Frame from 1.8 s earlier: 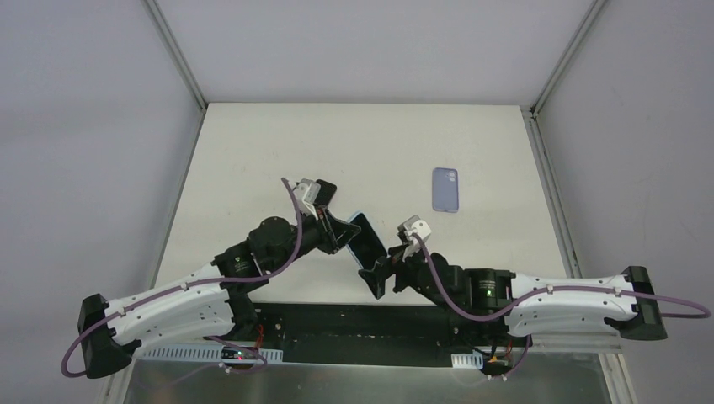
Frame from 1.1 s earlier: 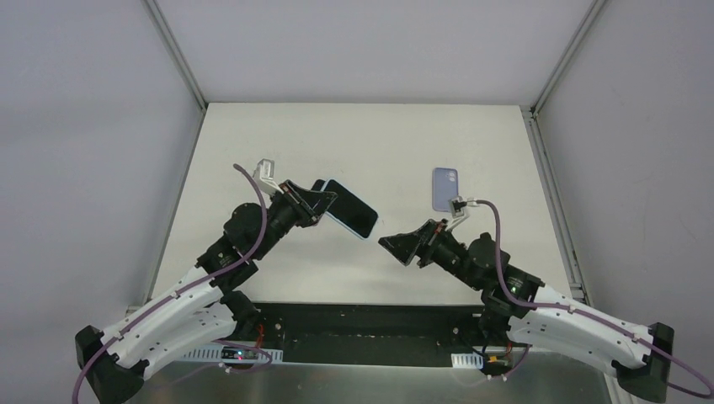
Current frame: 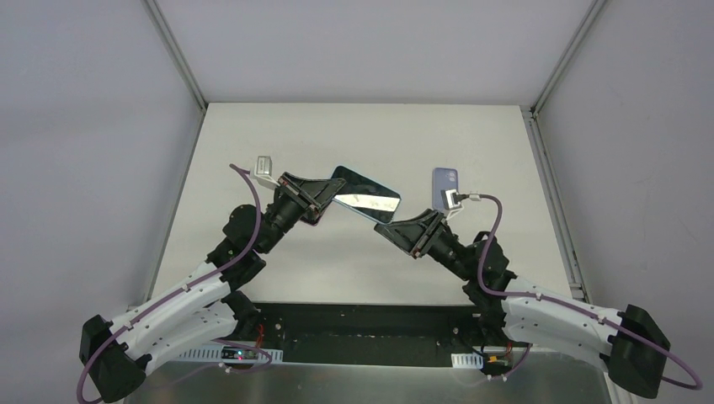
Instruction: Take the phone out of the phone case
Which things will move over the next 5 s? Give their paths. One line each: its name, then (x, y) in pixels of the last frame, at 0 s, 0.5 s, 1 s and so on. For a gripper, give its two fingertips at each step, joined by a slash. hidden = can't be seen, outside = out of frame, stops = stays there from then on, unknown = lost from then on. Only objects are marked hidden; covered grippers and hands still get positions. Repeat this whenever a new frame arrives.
phone in light blue case: (365, 195) (366, 195) (367, 195) (371, 198) (377, 199) (376, 198) (378, 200) (381, 211) (369, 207) (366, 211) (364, 212)
robot's left gripper: (343, 180)/(344, 179) (345, 181)/(345, 179) (347, 181)/(347, 179) (351, 184)/(351, 183) (359, 185)/(358, 183) (359, 182)/(358, 180) (360, 183)/(359, 181) (364, 191)/(364, 189) (350, 185)/(349, 184) (348, 190)/(348, 190) (343, 193)/(344, 193)
robot's right gripper: (377, 225)/(376, 224) (377, 222)/(376, 221) (376, 222)/(376, 222) (378, 228)/(378, 227) (381, 231)/(382, 229) (378, 233)/(378, 230) (379, 235)/(380, 232) (388, 262)/(393, 236) (412, 229)/(420, 219) (403, 213)/(406, 215) (394, 208)/(393, 214)

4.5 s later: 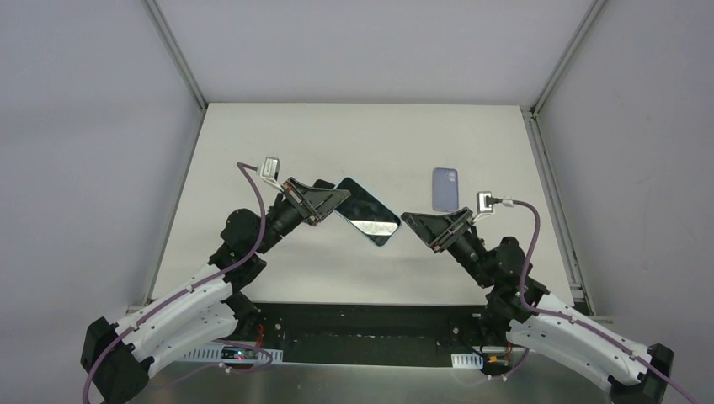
phone in light blue case: (366, 211) (364, 213) (361, 214) (361, 211) (360, 209) (359, 208) (358, 206) (355, 197) (356, 182) (358, 180) (362, 192)
robot's left gripper: (348, 191)/(348, 190) (343, 193)/(344, 193) (343, 194)/(343, 194) (339, 191)/(339, 191) (338, 189)/(338, 189) (339, 187)/(339, 187) (338, 188)/(338, 188) (333, 178)/(333, 178) (337, 158)/(336, 158) (341, 151)/(339, 151) (343, 165)/(342, 165)
robot's right gripper: (402, 213)/(405, 215) (394, 208)/(392, 214) (391, 207)/(386, 213) (387, 211)/(384, 215) (386, 207)/(382, 210) (386, 204)/(383, 205) (387, 202)/(384, 203) (384, 189)/(382, 190) (387, 174)/(383, 175) (389, 172)/(385, 173) (400, 189)/(389, 193)

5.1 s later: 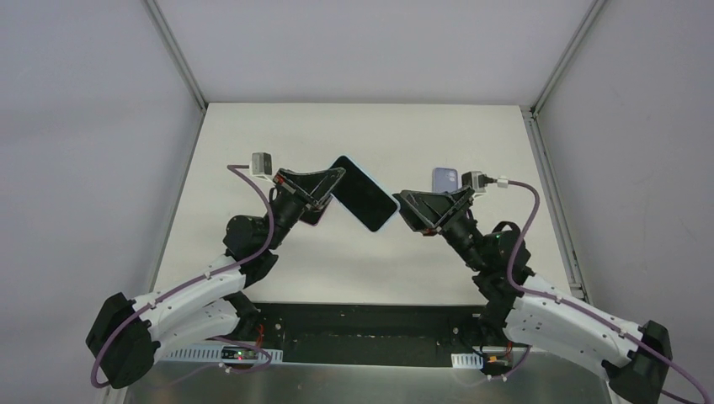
phone in light blue case: (363, 193) (344, 210) (343, 216) (345, 214) stops
robot's left gripper: (343, 166)/(342, 166) (326, 187)/(326, 187) (327, 196)/(328, 195) (330, 192)/(331, 191) stops
robot's right gripper: (401, 191)/(391, 195) (411, 218)/(418, 224) (387, 243)/(396, 246) (379, 242)/(385, 247) (370, 243)/(374, 249) (366, 242)/(370, 247) stops

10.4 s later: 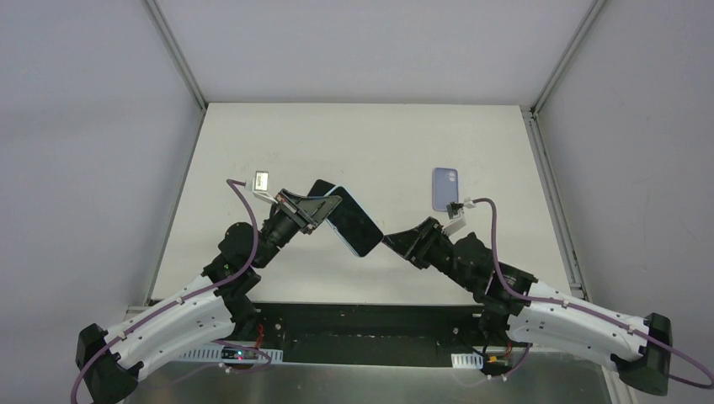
phone in light blue case: (353, 221) (354, 222) (357, 223) (356, 220) (358, 219) (359, 219) (360, 219) (361, 218) (363, 216) (364, 212) (363, 210)
robot's left gripper: (340, 198)/(341, 198) (339, 198)/(340, 198) (342, 198)/(342, 197) (342, 196)/(342, 196) (343, 195)/(343, 194) (343, 195)/(343, 194) (344, 194)/(345, 193) (345, 195)/(346, 194) (350, 194)/(350, 193) (351, 186)/(351, 185) (350, 184)/(350, 183)
robot's right gripper: (382, 237)/(389, 241) (397, 239)/(403, 243) (384, 239)/(388, 244) (385, 238)/(388, 244) (385, 238)/(388, 243) (388, 239)/(391, 243) (389, 237)/(392, 242) (389, 237)/(393, 242) (385, 235)/(389, 241) (381, 223)/(383, 228) (373, 224)/(373, 226)

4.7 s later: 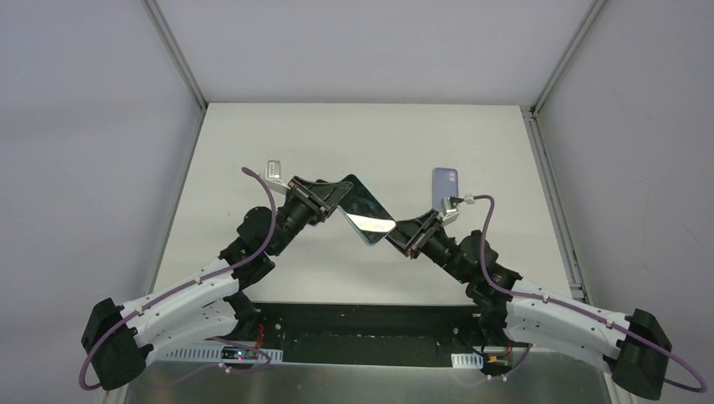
phone in light blue case: (365, 210) (363, 210) (363, 213) (369, 219) (392, 229) (399, 234) (400, 238) (403, 238) stops
robot's left gripper: (353, 185)/(353, 184) (349, 186)/(349, 184) (349, 191)/(351, 187) (328, 194)/(334, 188) (350, 201)/(376, 216) (377, 229)/(394, 257) (389, 230)/(403, 260) (393, 229)/(406, 257) (396, 234)/(404, 250) (401, 242)/(403, 245) (402, 241)/(402, 242)
robot's right gripper: (378, 224)/(378, 228) (371, 226)/(371, 228) (374, 228)/(374, 229) (382, 232)/(382, 232) (405, 240)/(406, 241) (407, 245)/(408, 247) (405, 250)/(406, 251) (405, 250)/(406, 251) (405, 249)/(406, 251) (405, 245)/(406, 247) (406, 243)/(407, 245)

